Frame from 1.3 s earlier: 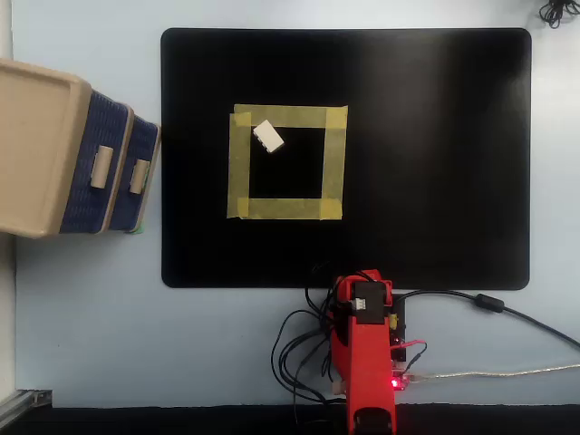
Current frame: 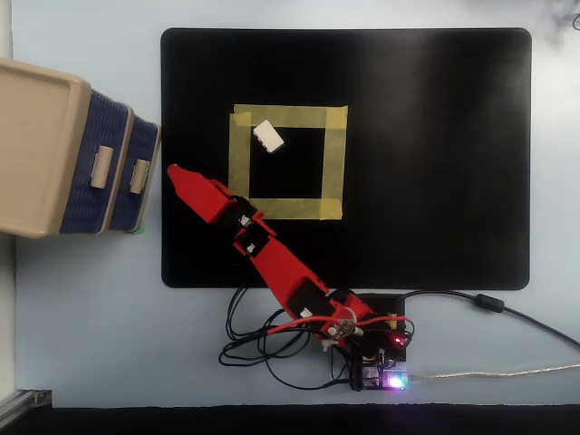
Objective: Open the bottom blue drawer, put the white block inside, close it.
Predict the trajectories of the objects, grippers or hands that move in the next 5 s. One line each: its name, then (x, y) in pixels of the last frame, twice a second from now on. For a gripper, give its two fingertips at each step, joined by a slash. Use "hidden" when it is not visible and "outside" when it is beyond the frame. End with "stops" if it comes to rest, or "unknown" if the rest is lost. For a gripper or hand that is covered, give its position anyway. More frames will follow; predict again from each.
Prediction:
blue drawer with beige handle: (92, 164) (92, 164) (105, 167) (156, 183) (169, 188) stops
white block: (268, 136) (268, 136) (268, 136) (268, 136) (268, 136) (268, 136) (268, 136) hidden hidden (172, 198) (171, 188)
red robot gripper: (169, 167)/(175, 167) (145, 170)/(155, 172) (141, 175)/(152, 180) (208, 190)/(215, 194) (253, 192)/(262, 190) (262, 157)/(287, 149) (261, 143)/(288, 133) (258, 145)/(280, 132) (260, 143)/(278, 132) (191, 179)/(218, 176) (153, 192)/(189, 193)

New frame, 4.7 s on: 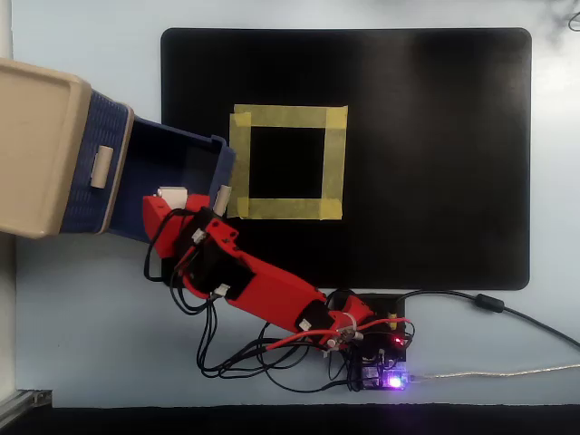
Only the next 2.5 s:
blue drawer with beige handle: (169, 188) (169, 188) (169, 188) (153, 183) (125, 174) (98, 166)
white block: (172, 198) (171, 181) (170, 174) hidden hidden hidden
red robot gripper: (156, 198)/(188, 198) (151, 188)/(190, 189) (201, 194)/(222, 192) (257, 209)/(264, 205) (294, 222)/(301, 219) (330, 235)/(337, 233)

